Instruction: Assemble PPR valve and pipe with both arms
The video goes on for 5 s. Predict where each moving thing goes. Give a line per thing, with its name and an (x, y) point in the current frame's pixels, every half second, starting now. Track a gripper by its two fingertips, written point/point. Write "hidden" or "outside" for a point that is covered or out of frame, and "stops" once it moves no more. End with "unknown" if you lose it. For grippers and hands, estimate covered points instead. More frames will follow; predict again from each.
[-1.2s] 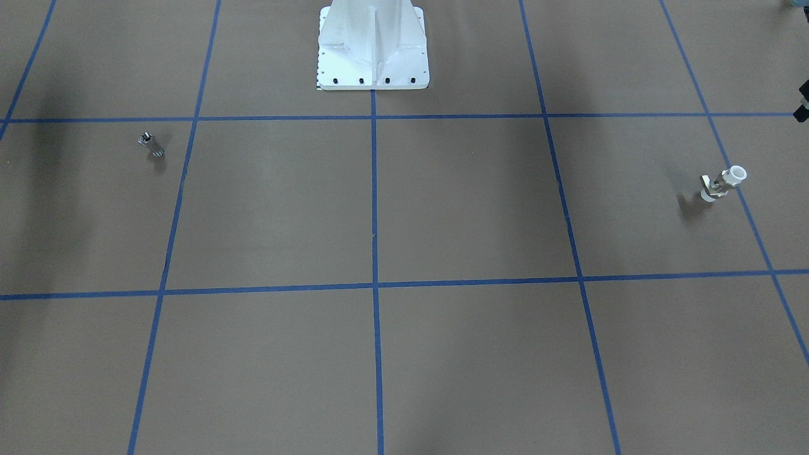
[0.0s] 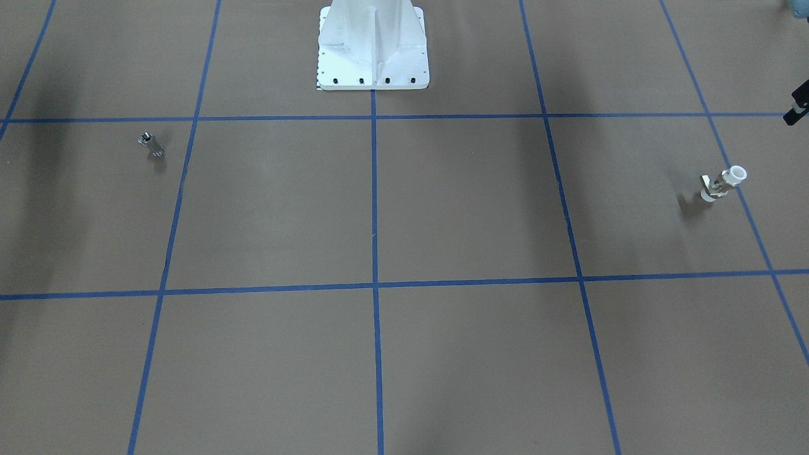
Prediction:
white PPR valve: (722, 185) (722, 185) (722, 185) (722, 185) (722, 185) (722, 185) (718, 185) (714, 186) (646, 180) (536, 175) (479, 188)
robot's left gripper: outside/(789, 125) (800, 169)/(756, 168) (775, 175)/(731, 174) (765, 170)/(723, 168) (761, 171)/(720, 169) (753, 174)/(720, 172) (744, 177)/(723, 176) (738, 178)/(721, 177) (697, 169)/(680, 168) (538, 166)/(521, 167) (423, 187)/(405, 190)
robot's right gripper: outside outside outside outside outside outside outside outside outside (20, 168)/outside (37, 165)/outside

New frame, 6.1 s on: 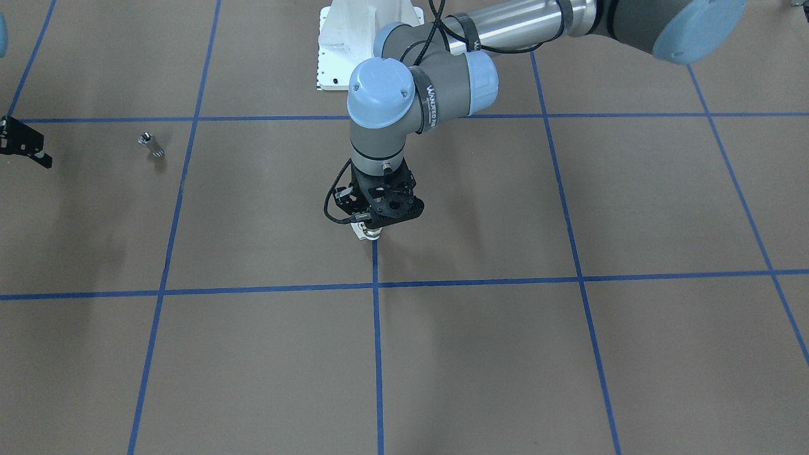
robot's left gripper: (384, 214)/(366, 218) (385, 213)/(367, 218) (385, 212)/(367, 217) (385, 213)/(368, 217) (386, 213)/(369, 217) (389, 214)/(367, 220) (388, 207)/(361, 213) (422, 182)/(395, 187) (438, 182)/(412, 186) (449, 181)/(423, 185) (451, 181)/(425, 185)
robot's right gripper: (46, 165)/outside (46, 165)/outside (46, 165)/outside (46, 165)/outside (46, 165)/outside (46, 165)/outside (49, 164)/outside (103, 165)/(57, 176) (145, 133)/(100, 146) (164, 129)/(122, 142) (168, 133)/(128, 145)

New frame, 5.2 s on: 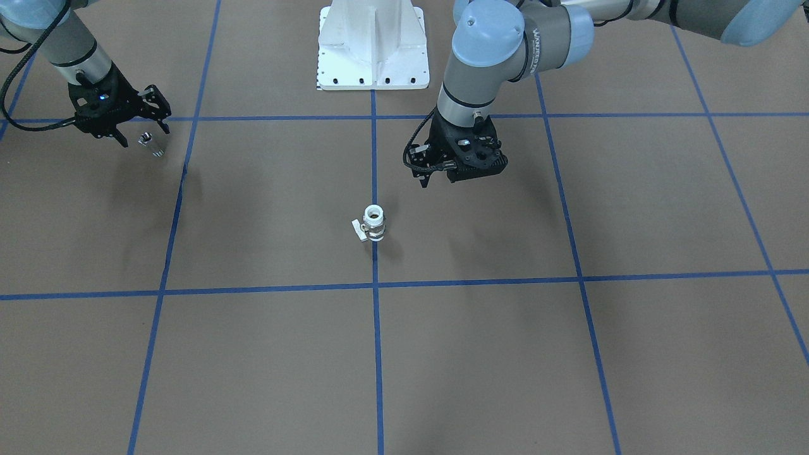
small metal pipe fitting: (152, 144) (152, 144) (152, 144) (161, 147) (180, 153) (229, 160) (295, 173) (357, 192) (373, 202) stops
robot's left gripper: (452, 181)/(426, 185) (451, 180)/(424, 185) (451, 180)/(424, 184) (452, 179)/(424, 184) (466, 170)/(439, 173) (526, 167)/(498, 168) (579, 172)/(551, 172) (608, 173)/(580, 172) stops
robot's right gripper: (166, 136)/(128, 147) (164, 139)/(130, 149) (159, 143)/(138, 149) (155, 144)/(142, 148) (167, 146)/(153, 150) (245, 160)/(229, 162) (337, 184)/(322, 183) (371, 201)/(355, 199) (376, 206)/(361, 204) stops

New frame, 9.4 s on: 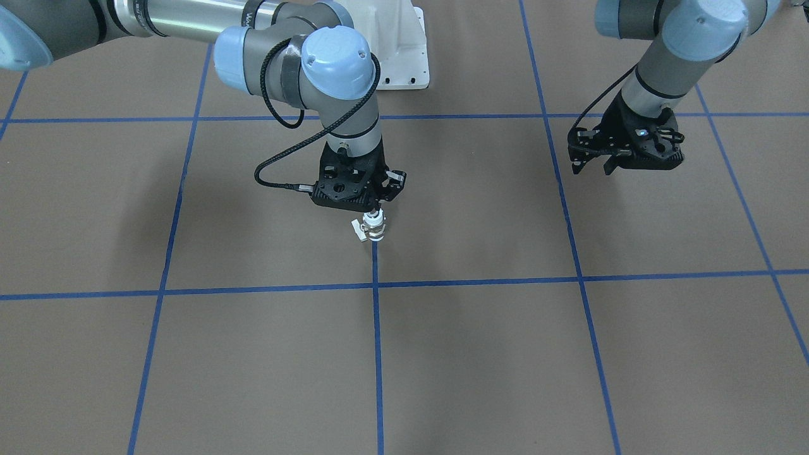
robot's left gripper: (606, 172)/(577, 171) (607, 171)/(577, 171) (607, 171)/(576, 171) (609, 171)/(579, 170) (644, 170)/(612, 166) (745, 166)/(705, 158) outside/(787, 147) outside/(808, 144) outside stops
robot's right gripper: (376, 212)/(361, 209) (381, 213)/(355, 209) (387, 213)/(351, 207) (392, 205)/(344, 200) (312, 191)/(264, 189) (179, 194)/(126, 197) (36, 180)/outside outside outside outside outside

